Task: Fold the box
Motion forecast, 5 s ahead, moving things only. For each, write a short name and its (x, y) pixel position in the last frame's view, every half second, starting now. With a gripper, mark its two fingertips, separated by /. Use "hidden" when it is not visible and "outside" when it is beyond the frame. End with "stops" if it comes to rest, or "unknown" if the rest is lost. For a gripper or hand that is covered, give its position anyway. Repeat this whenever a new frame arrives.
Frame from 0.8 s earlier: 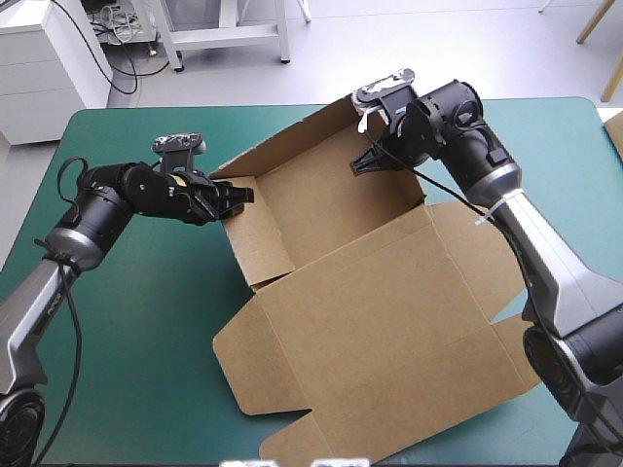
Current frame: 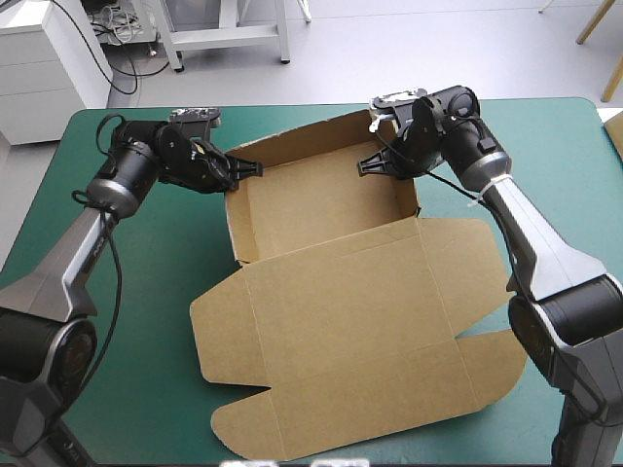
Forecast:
brown cardboard box: (350, 284) (347, 290) (347, 288) (356, 286) (356, 286) (356, 286) (356, 286) (359, 286) (416, 275) (539, 251) (550, 251)
left gripper: (236, 189)/(231, 191) (248, 195)/(244, 197) (252, 195)/(246, 196) (274, 192)/(245, 192) (264, 164)/(239, 166) (224, 108)/(215, 140) (185, 237)/(171, 272) (152, 353)/(154, 403) (143, 367)/(156, 424) stops
right gripper: (397, 177)/(403, 176) (398, 199)/(404, 198) (398, 200)/(405, 199) (392, 182)/(419, 179) (402, 160)/(430, 156) (412, 147)/(440, 142) (404, 161)/(432, 156) (399, 180)/(417, 177) (405, 182)/(411, 181) outside outside

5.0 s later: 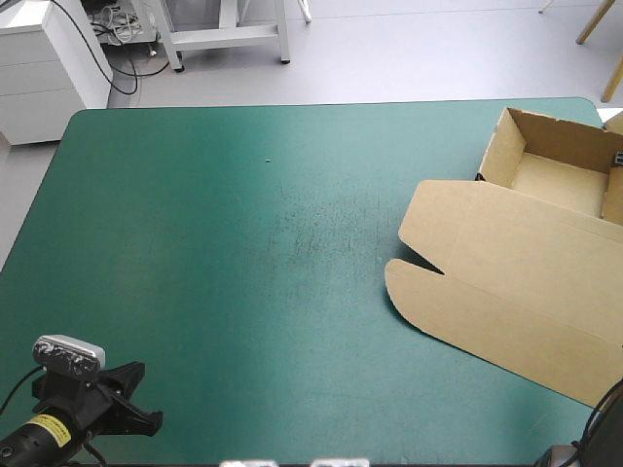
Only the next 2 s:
right gripper: outside outside (579, 141)/(604, 154) (545, 276)/(530, 321) (526, 342)/(508, 397)

